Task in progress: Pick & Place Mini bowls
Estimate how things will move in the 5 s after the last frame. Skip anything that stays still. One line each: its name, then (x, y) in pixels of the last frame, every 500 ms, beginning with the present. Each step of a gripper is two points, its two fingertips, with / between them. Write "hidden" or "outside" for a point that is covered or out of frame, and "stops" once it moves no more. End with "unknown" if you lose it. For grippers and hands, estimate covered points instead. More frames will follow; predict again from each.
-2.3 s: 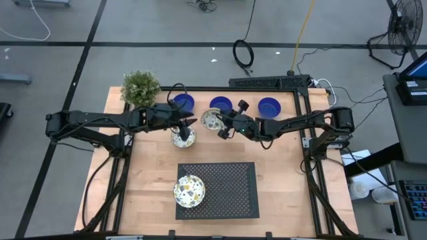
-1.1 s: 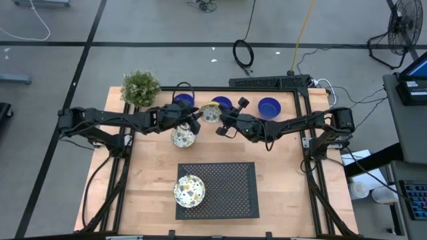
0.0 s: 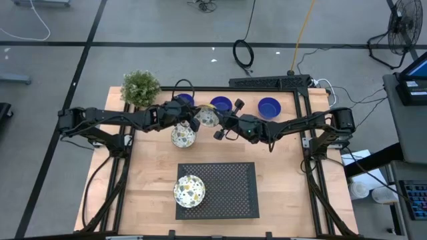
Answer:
terrazzo-patterned bowl with yellow outside: (207, 115) (207, 117) (207, 118) (202, 117) (197, 116) (193, 122) (190, 128) (177, 145) (172, 159) (178, 172) (181, 182)
robot's left gripper: (200, 108)/(201, 109) (200, 109)/(201, 109) (201, 109)/(201, 109) (199, 106)/(199, 107) (192, 106)/(192, 106) (186, 108)/(187, 108) (187, 114)/(187, 114) (180, 129)/(180, 129) (173, 147)/(173, 147) (187, 159)/(187, 160) (188, 168)/(188, 168)
robot's right gripper: (216, 108)/(216, 108) (215, 110)/(216, 109) (218, 117)/(221, 111) (237, 118)/(241, 112) (253, 117)/(257, 111) (257, 117)/(261, 112) stops

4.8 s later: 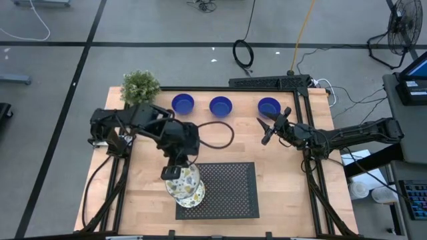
terrazzo-patterned bowl with yellow outside: (183, 180) (179, 186) (184, 188) (186, 189) (187, 190) (187, 191) stops
robot's left gripper: (188, 166)/(188, 166) (187, 171)/(186, 172) (188, 173)/(188, 174) (190, 177)/(190, 178) (190, 177)/(190, 178) (191, 177)/(191, 178) (189, 177)/(189, 178) (191, 176)/(191, 178) stops

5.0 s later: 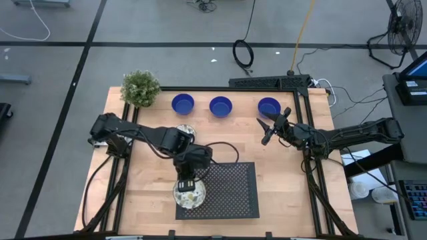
robot's left gripper: (192, 177)/(192, 180) (190, 175)/(190, 178) (191, 172)/(191, 178) (188, 163)/(189, 174) (180, 134)/(183, 145) (175, 119)/(180, 128) (173, 120)/(178, 127) (168, 128)/(175, 133) (166, 129)/(174, 133) (172, 130)/(179, 134) (172, 130)/(178, 135)

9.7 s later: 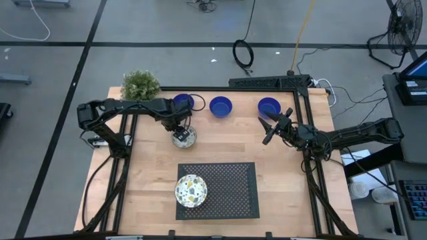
terrazzo-patterned bowl: (184, 137) (184, 137) (184, 137) (185, 138) (182, 134) (182, 134) (183, 135) (185, 156) (186, 183) (187, 190) (187, 190)
robot's left gripper: (173, 129)/(179, 135) (173, 129)/(178, 135) (174, 130)/(177, 134) (176, 132)/(177, 132) (175, 128)/(175, 129) (176, 123)/(176, 123) (177, 121)/(177, 121) (181, 149)/(181, 149) (185, 172)/(185, 172) stops

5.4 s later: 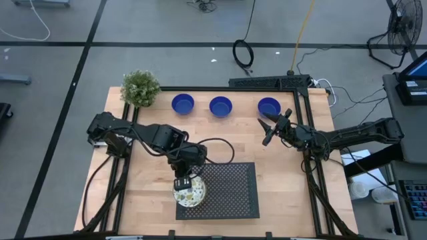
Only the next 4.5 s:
robot's left gripper: (187, 175)/(187, 175) (190, 173)/(190, 177) (188, 153)/(189, 158) (185, 117)/(186, 123) (190, 113)/(191, 118) (182, 101)/(184, 106) stops
robot's right gripper: (258, 118)/(263, 113) (258, 118)/(263, 113) (258, 118)/(262, 113) (258, 119)/(262, 114) (258, 119)/(262, 114) (266, 101)/(272, 98) (277, 106)/(282, 104) (276, 108)/(282, 107) (274, 110)/(279, 109) (275, 110)/(276, 110)

